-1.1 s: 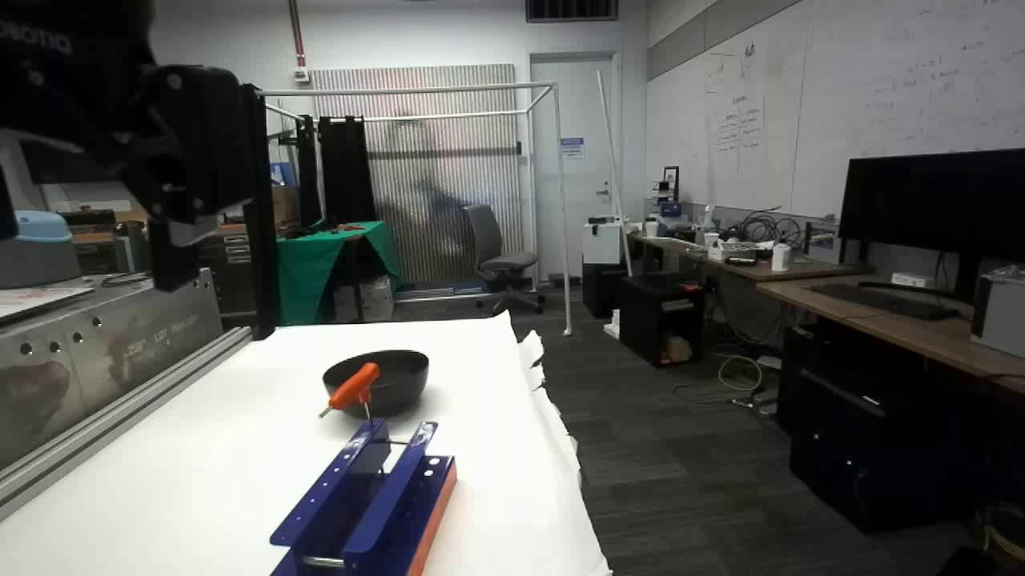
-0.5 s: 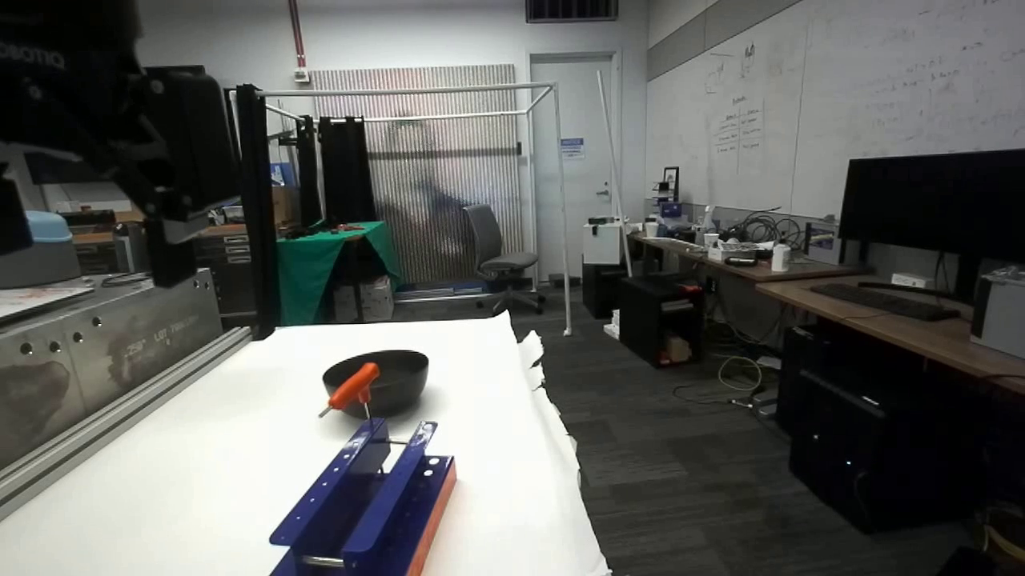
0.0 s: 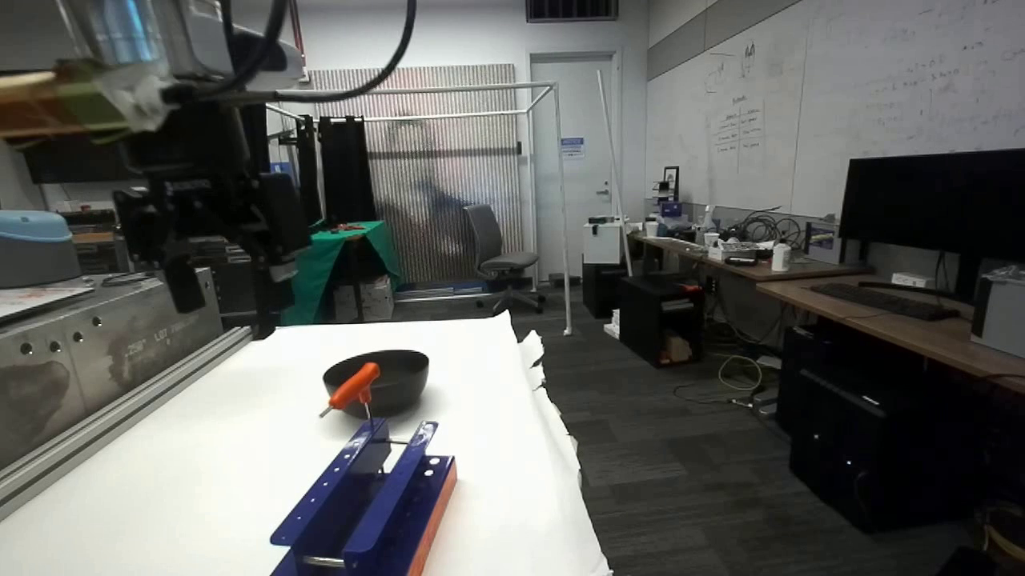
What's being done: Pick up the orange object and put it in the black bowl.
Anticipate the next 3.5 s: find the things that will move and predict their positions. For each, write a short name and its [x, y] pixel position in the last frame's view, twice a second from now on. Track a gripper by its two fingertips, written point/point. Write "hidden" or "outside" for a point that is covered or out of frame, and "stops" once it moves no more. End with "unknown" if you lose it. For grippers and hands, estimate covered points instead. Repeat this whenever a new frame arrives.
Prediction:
orange T-handle hex key: [356, 397] [356, 397] [355, 396] [347, 393] [313, 298] [333, 284] [360, 332] [368, 379]
gripper: [281, 308]/[196, 310] [376, 358]/[312, 355] [402, 393]/[359, 389] [375, 390]/[360, 389] [338, 292]/[323, 292] [353, 252]/[341, 249] [379, 348]/[368, 344] [384, 373]/[369, 366]

